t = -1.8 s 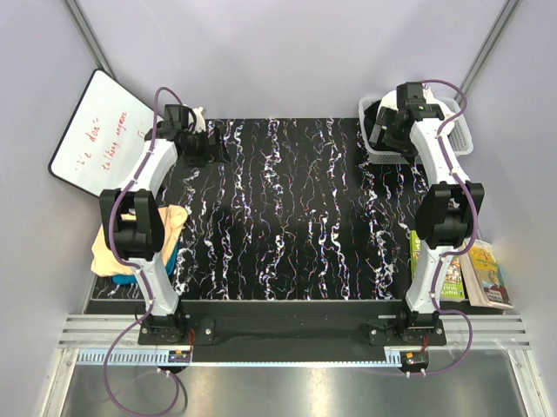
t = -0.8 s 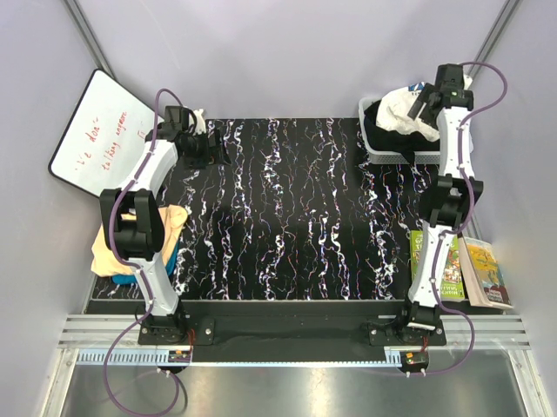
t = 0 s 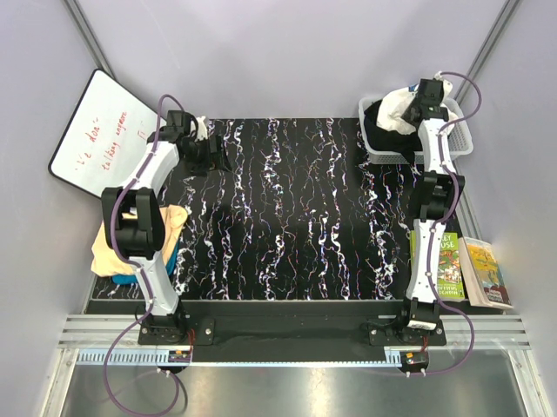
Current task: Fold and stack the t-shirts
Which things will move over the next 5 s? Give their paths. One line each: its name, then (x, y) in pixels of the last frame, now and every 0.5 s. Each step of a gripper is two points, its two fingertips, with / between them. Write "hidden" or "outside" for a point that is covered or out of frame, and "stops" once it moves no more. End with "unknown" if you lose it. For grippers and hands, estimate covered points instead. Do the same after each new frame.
white t-shirt with daisy print: (411, 110) (411, 109) (402, 102) (357, 92) (288, 125) (284, 188) (297, 185) (301, 177) (301, 177) (302, 172) (293, 173)
robot's left gripper: (207, 174)/(231, 169) (208, 174)/(231, 169) (211, 175)/(235, 171) (213, 178)/(236, 173) (213, 179)/(237, 174) (212, 172)/(235, 167) (239, 180)/(262, 182) (274, 197)/(293, 212) (281, 213)/(295, 229) (278, 206)/(278, 206) (255, 176)/(256, 177)
robot's right gripper: (408, 118)/(416, 122) (413, 117)/(413, 117) (416, 65)/(416, 65) (354, 44)/(354, 44) (299, 57)/(299, 57) (317, 163)/(317, 163) (330, 138)/(337, 138) (331, 146)/(356, 149) (355, 134)/(379, 143) (355, 145)/(378, 156) (322, 155)/(344, 163)

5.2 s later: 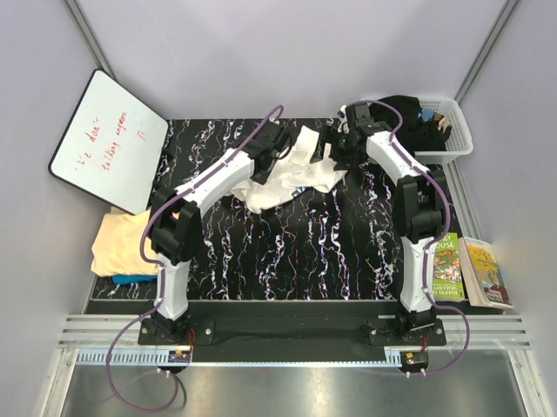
white t-shirt with daisy print: (288, 175) (283, 175) (262, 173) (260, 173) (259, 172) (258, 173) (263, 160) (263, 191) (267, 213) (276, 217) (277, 217)
robot's left gripper: (245, 173)/(255, 178) (245, 173)/(245, 173) (207, 157)/(207, 157) (206, 153)/(206, 153) (205, 152)/(205, 152) (202, 157)/(202, 157) (180, 140)/(180, 140) (173, 131)/(173, 131) (223, 166)/(223, 166) (200, 167)/(225, 168) (205, 192)/(229, 189)
robot's right gripper: (312, 162)/(334, 169) (312, 161)/(334, 168) (312, 167)/(333, 174) (306, 157)/(323, 163) (308, 178)/(316, 179) (327, 163)/(327, 163) (367, 126)/(367, 126) (378, 168)/(378, 168) (366, 223)/(366, 223) (351, 177)/(381, 176) (334, 182)/(363, 181)

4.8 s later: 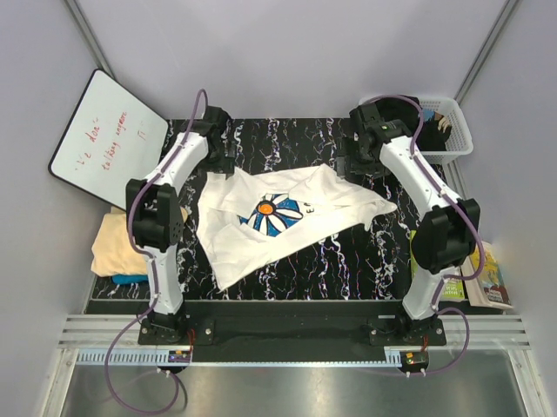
white t-shirt with daisy print: (277, 217) (277, 217) (277, 217) (277, 216) (277, 215) (277, 215) (278, 215) (278, 214) (279, 213) (282, 202) (272, 192)
robot's left gripper: (201, 176)/(226, 176) (217, 205)/(238, 197) (219, 211)/(235, 200) (224, 190)/(224, 190) (219, 174)/(219, 174) (218, 175)/(218, 175) (219, 174)/(219, 174) (216, 175)/(216, 175) (215, 177)/(215, 177) (201, 148)/(201, 148) (166, 123)/(166, 123)
robot's right gripper: (343, 177)/(372, 177) (328, 182)/(356, 182) (325, 183)/(352, 183) (319, 183)/(345, 184) (293, 191)/(315, 189) (288, 200)/(306, 195) (299, 194)/(299, 194) (300, 187)/(305, 186) (303, 190)/(303, 190) (346, 136)/(346, 136) (383, 142)/(383, 142)

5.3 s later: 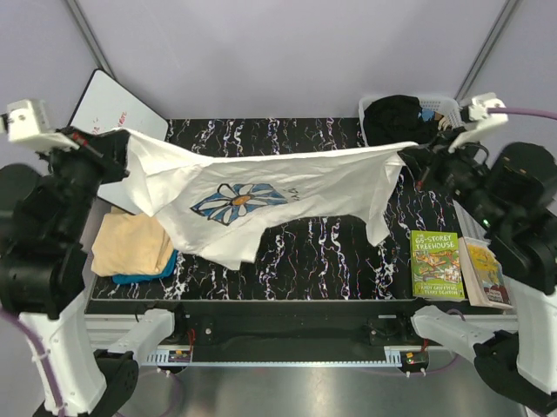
white t-shirt with daisy print: (261, 190) (261, 220) (262, 218) (271, 218) (273, 209) (273, 211) (275, 221) (276, 225) stops
robot's left gripper: (125, 128)/(125, 128) (98, 107)/(98, 107) (199, 113)/(199, 113) (201, 132)/(201, 132) (201, 138)/(201, 138) (198, 139)/(198, 139) (217, 199)/(217, 199) (215, 211)/(215, 211) (218, 229)/(218, 229) (208, 242)/(223, 237) (203, 205)/(232, 199)
robot's right gripper: (401, 146)/(401, 146) (415, 153)/(415, 153) (355, 155)/(355, 155) (339, 139)/(339, 139) (341, 140)/(341, 140) (345, 148)/(345, 148) (351, 152)/(351, 152) (346, 173)/(369, 169) (348, 172)/(368, 168) (347, 166)/(370, 163) (341, 161)/(364, 159)

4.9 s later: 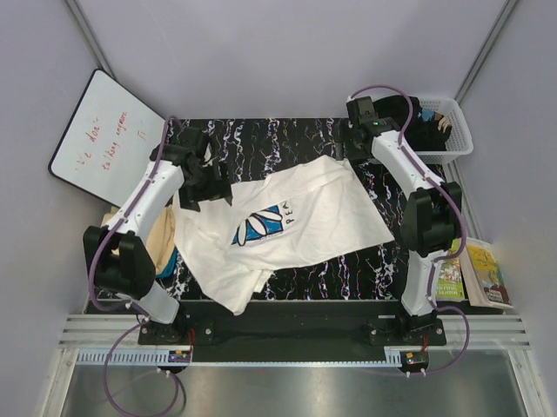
robot's left gripper: (201, 210)/(231, 203) (223, 203)/(223, 203) (223, 217)/(223, 217) (223, 218)/(223, 218) (223, 218)/(223, 218) (223, 218)/(223, 218) (223, 218)/(223, 218) (222, 218)/(222, 218) (222, 218)/(222, 218) (221, 219)/(221, 219) (202, 217)/(230, 218)
robot's right gripper: (342, 159)/(366, 157) (345, 147)/(360, 152) (345, 142)/(355, 149) (337, 157)/(348, 163) (336, 157)/(346, 161) (338, 156)/(347, 160) (339, 161)/(347, 164) (343, 160)/(343, 160) (353, 150)/(353, 150) (349, 134)/(364, 139) (331, 161)/(331, 161)

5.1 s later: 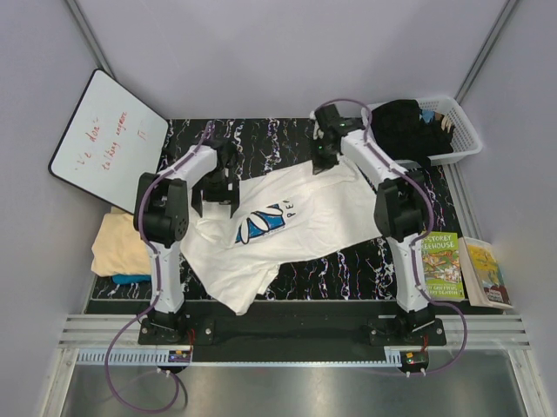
white t-shirt with daisy print: (282, 222) (282, 221) (290, 216) (294, 214) (293, 207) (288, 198) stops
robot's left gripper: (202, 216)/(230, 216) (198, 213)/(227, 214) (197, 210)/(225, 211) (224, 203)/(224, 203) (227, 192)/(227, 192) (207, 170)/(207, 170) (224, 187)/(234, 183) (213, 250)/(242, 247) (227, 261)/(254, 266) (235, 257)/(264, 265) (238, 252)/(261, 260)
robot's right gripper: (316, 173)/(316, 173) (309, 178)/(309, 178) (330, 174)/(330, 174) (331, 171)/(331, 171) (329, 136)/(341, 138) (340, 157)/(355, 159) (361, 193)/(374, 195) (398, 225)/(408, 231) (389, 229)/(398, 235) (386, 229)/(391, 233) (380, 223)/(380, 223)

